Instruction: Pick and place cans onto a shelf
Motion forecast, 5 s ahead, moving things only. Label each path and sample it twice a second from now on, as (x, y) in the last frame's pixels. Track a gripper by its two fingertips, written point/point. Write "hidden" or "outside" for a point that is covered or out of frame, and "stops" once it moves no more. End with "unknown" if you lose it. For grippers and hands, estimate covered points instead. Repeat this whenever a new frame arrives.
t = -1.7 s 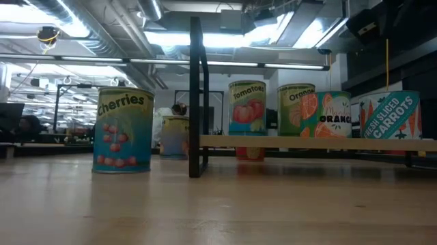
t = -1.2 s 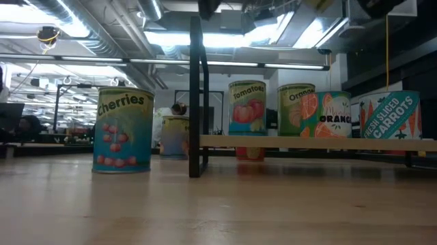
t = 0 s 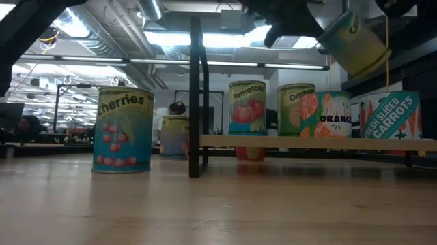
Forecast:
yellow and teal carrots can: (354, 44) (350, 55) (346, 65) (343, 72) (342, 79) (342, 90) (341, 94) (340, 96) (338, 107) stops
robot's left gripper: (326, 35)/(326, 35) (325, 44)/(325, 44) (323, 53)/(323, 53) (318, 58)/(318, 58) (319, 63)/(319, 63) (322, 75)/(322, 75) (322, 75)/(322, 75) (322, 75)/(324, 74) (319, 76)/(322, 75) (319, 76)/(322, 75) (301, 33)/(304, 31)
robot's right gripper: (416, 0)/(405, 8) (380, 50)/(373, 53) (374, 68)/(368, 70) (372, 79)/(365, 81) (370, 94)/(364, 95) (369, 101)/(363, 102) (370, 111)/(363, 111) (370, 114)/(364, 114) (371, 111)/(364, 112) (363, 72)/(356, 74) (341, 67)/(336, 69)

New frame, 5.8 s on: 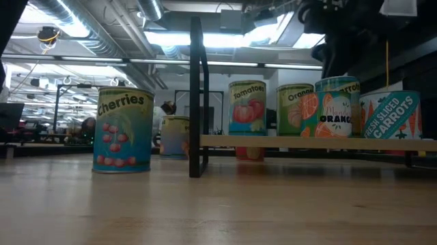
yellow and teal carrots can: (338, 107) (337, 106) (340, 106) (346, 107) stops
robot's left gripper: outside outside outside outside outside outside outside (228, 9)/(227, 7) (177, 63)/(176, 62) (160, 91)/(159, 90) (160, 92)/(159, 91)
robot's right gripper: (326, 96)/(323, 97) (327, 100)/(325, 101) (329, 101)/(329, 101) (338, 101)/(338, 101) (338, 102)/(338, 103) (338, 101)/(337, 102) (339, 101)/(336, 102) (336, 89)/(333, 91) (294, 60)/(293, 61) (256, 59)/(256, 60) (248, 99)/(249, 100)

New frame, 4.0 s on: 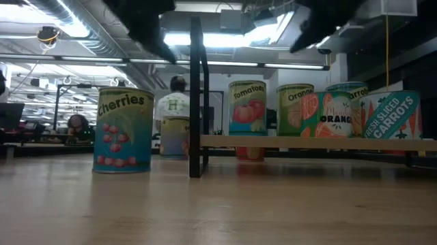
red and yellow pineapple can: (251, 140) (251, 140) (251, 140) (250, 140) (250, 140) (249, 139) (249, 139) (249, 139) (250, 140) (270, 110) (315, 78)
robot's left gripper: (177, 63)/(176, 62) (160, 91)/(159, 90) stops
robot's right gripper: (294, 60)/(293, 61) (256, 59)/(256, 60) (248, 99)/(249, 100) (249, 117)/(250, 118) (247, 126)/(247, 127) (245, 127)/(245, 128) (245, 125)/(245, 126) (248, 131)/(248, 132) (248, 131)/(248, 131) (262, 102)/(262, 102) (317, 69)/(317, 69)

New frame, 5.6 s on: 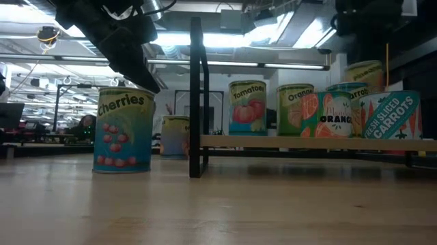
red and yellow pineapple can: (365, 87) (381, 99) (391, 107) (390, 107) (389, 108) (389, 108) (389, 107) (389, 107) (391, 107) (390, 112) (390, 112)
robot's right gripper: (362, 81)/(362, 81) (385, 101)/(385, 101) (384, 107)/(383, 107) (381, 107)/(381, 107) (382, 107)/(381, 107) (382, 107)/(381, 107) (382, 107)/(381, 107) (382, 108)/(381, 108) (385, 107)/(380, 112) (382, 99)/(377, 104) (360, 78)/(358, 83)

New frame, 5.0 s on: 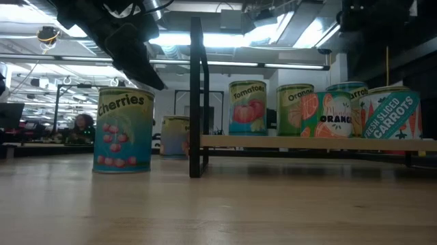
blue and yellow peaches can: (175, 137) (175, 137) (175, 137) (175, 137) (175, 137) (176, 137) (177, 137) (186, 107) (197, 70) (207, 32) (265, 0)
robot's left gripper: (163, 89)/(163, 88) (163, 89)/(163, 88) (164, 88)/(164, 87) (169, 83)/(171, 82) (160, 98)/(167, 95) (160, 119)/(168, 116) (161, 124)/(169, 121) (164, 123)/(165, 123) (171, 107)/(171, 107) (200, 35)/(200, 35) outside
robot's right gripper: (360, 78)/(358, 83) (314, 51)/(314, 55) (311, 51)/(312, 55) (297, 63)/(299, 66) (296, 66)/(297, 69) (296, 65)/(297, 69) (296, 65)/(297, 69) (296, 65)/(297, 69) (296, 65)/(297, 69) (296, 65)/(297, 69) (310, 24)/(303, 40)

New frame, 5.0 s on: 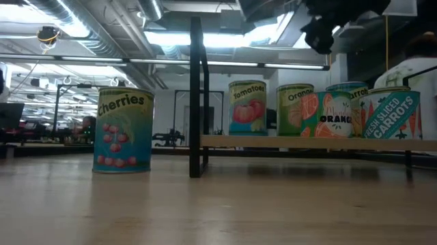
blue and yellow peaches can: (265, 0) (365, 0) (389, 41) (387, 94) (402, 121) (402, 121) (402, 121) (400, 122) (387, 122) (374, 122) (392, 121)
red container: hidden hidden hidden hidden hidden hidden hidden hidden hidden (414, 75) (341, 116)
robot's left gripper: outside outside outside (359, 25)/(359, 25) (357, 34)/(362, 27) outside outside stops
robot's right gripper: (310, 24)/(303, 40) outside/(326, 14) outside/(342, 3) outside outside outside outside (388, 7)/(328, 44) (362, 52)/(308, 74) (340, 27)/(290, 51) (328, 88)/(292, 100)

